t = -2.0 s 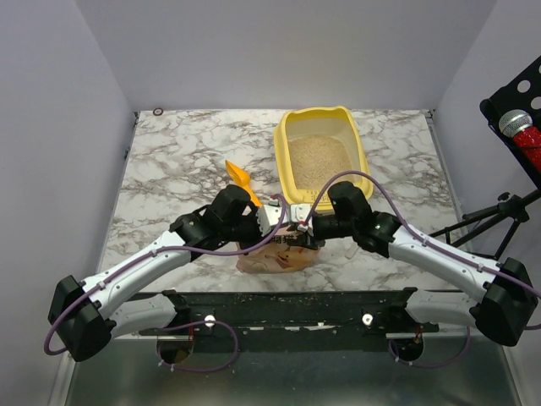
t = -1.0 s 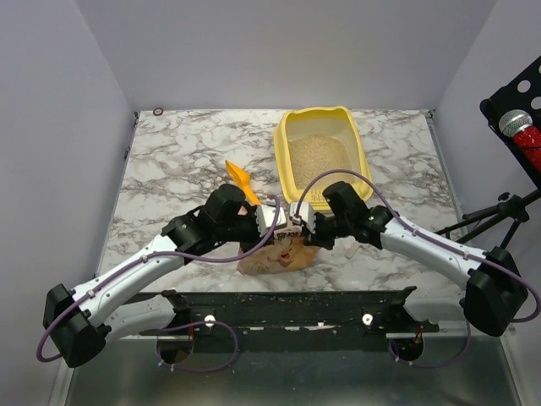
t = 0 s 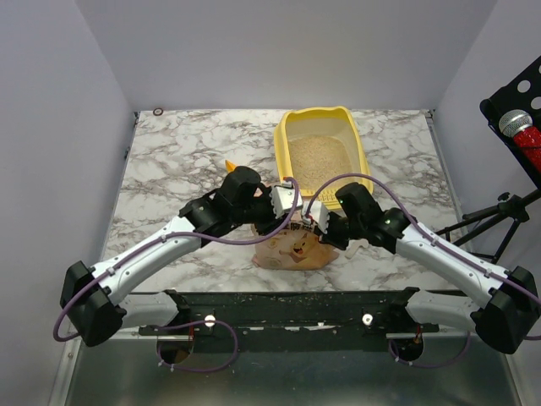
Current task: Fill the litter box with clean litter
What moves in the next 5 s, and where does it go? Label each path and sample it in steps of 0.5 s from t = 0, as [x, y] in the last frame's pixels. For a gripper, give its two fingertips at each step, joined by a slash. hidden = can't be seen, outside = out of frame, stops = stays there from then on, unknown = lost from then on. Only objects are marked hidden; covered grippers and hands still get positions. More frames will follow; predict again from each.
peach cat litter bag: [293, 239] [294, 239] [297, 241] [293, 237] [280, 233] [271, 238] [268, 236] [266, 235] stops
robot's left gripper: [285, 212]/[289, 225] [294, 221]/[295, 232] [281, 227]/[282, 236] [278, 229]/[278, 229] [254, 210]/[254, 210] [247, 225]/[247, 225] [240, 224]/[240, 224] stops
robot's right gripper: [319, 240]/[319, 240] [321, 241]/[321, 241] [322, 236]/[322, 236] [323, 232]/[323, 232] [302, 216]/[302, 216] [300, 224]/[301, 221] [327, 198]/[343, 190] [365, 226]/[377, 232] [366, 239]/[377, 247] [366, 239]/[375, 247] [367, 237]/[368, 237]

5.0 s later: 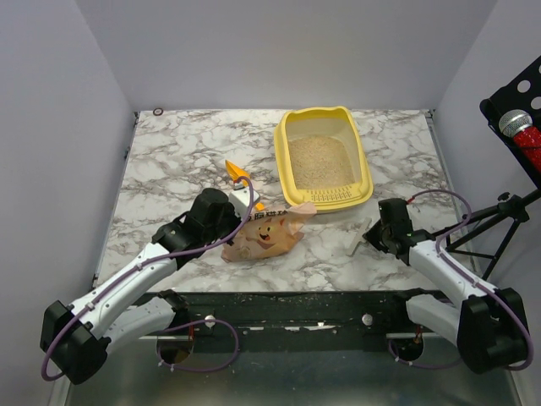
grey bag clip: [360, 237] [366, 238] [371, 200] [330, 189] [310, 189] [298, 188] [295, 187] [291, 187] [287, 191] [286, 197] [285, 203]
robot's left gripper: [243, 225]/[243, 225] [241, 219]/[248, 225] [245, 204]/[261, 221] [272, 179]/[290, 195] [284, 163]/[297, 176] [288, 162]/[296, 171] [286, 162]/[290, 168] [285, 165]/[285, 165] [280, 171]/[280, 171] [278, 182]/[278, 182] [279, 185]/[279, 185]
robot's right gripper: [367, 237]/[368, 238] [372, 233]/[372, 233] [375, 199]/[375, 199] [340, 189]/[340, 189] [319, 188]/[319, 188] [307, 185]/[307, 185] [304, 183]/[304, 183] [300, 184]/[300, 184] [300, 193]/[304, 182] [305, 206]/[308, 189] [296, 214]/[296, 197]

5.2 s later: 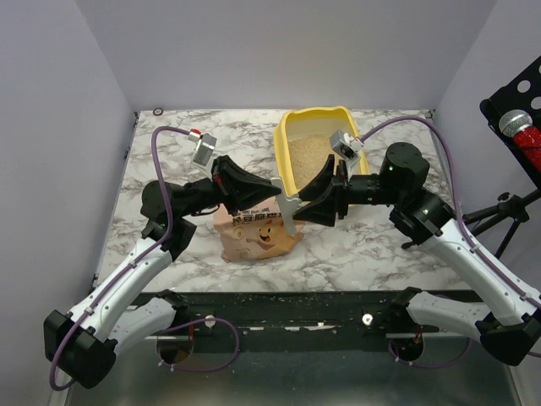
grey bag clip: [285, 206] [285, 201] [292, 183] [289, 179] [287, 178] [287, 185] [281, 202] [279, 201] [280, 199] [281, 199] [282, 209]
robot's left gripper: [280, 185]/[280, 185] [275, 181]/[279, 199] [246, 183]/[261, 197] [243, 205]/[254, 214] [245, 211]/[255, 219] [251, 219]/[251, 219] stops
robot's right gripper: [293, 215]/[293, 198] [294, 200]/[294, 200] [300, 184]/[300, 184] [294, 177]/[294, 177] [296, 177]/[296, 177] [295, 183]/[295, 183] [287, 201]/[287, 201] [286, 199]/[286, 199] [289, 195]/[289, 195] [288, 196]/[288, 196] [287, 206]/[287, 206]

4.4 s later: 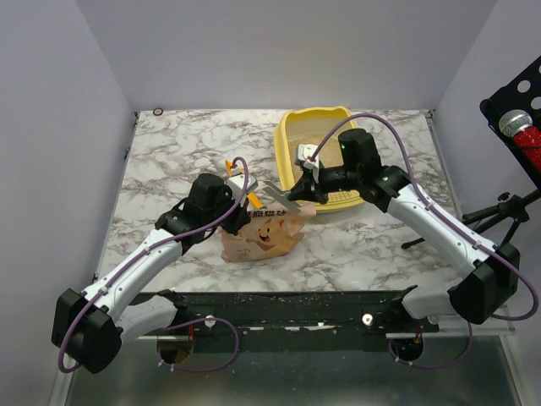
peach cat litter bag: [264, 233] [261, 236] [256, 238] [253, 239] [249, 239] [246, 239] [246, 239] [242, 231] [220, 187] [201, 182] [207, 203]
grey bag clip: [281, 197] [281, 209] [283, 212] [279, 219] [272, 220] [269, 219] hidden [264, 206] [238, 152] [210, 137] hidden
orange plastic scoop: [244, 184] [244, 184] [244, 184] [244, 184] [244, 184] [244, 184] [244, 184] [242, 179] [231, 157] [237, 149] [236, 149]
robot's left gripper: [251, 219]/[251, 219] [249, 219]/[249, 219] [245, 221]/[245, 221] [243, 222]/[243, 222] [239, 223]/[239, 223] [235, 222]/[235, 222] [237, 221]/[237, 221] [236, 218]/[236, 218] [214, 171]/[214, 171] [191, 161]/[191, 161] [195, 179]/[211, 177]
robot's right gripper: [288, 195]/[288, 195] [286, 205]/[286, 205] [289, 209]/[289, 209] [285, 216]/[285, 216] [276, 219]/[276, 219] [270, 220]/[270, 217] [269, 241]/[270, 211] [289, 186]/[312, 161] [295, 190]/[322, 173] [292, 191]/[321, 178] [286, 196]/[314, 185]

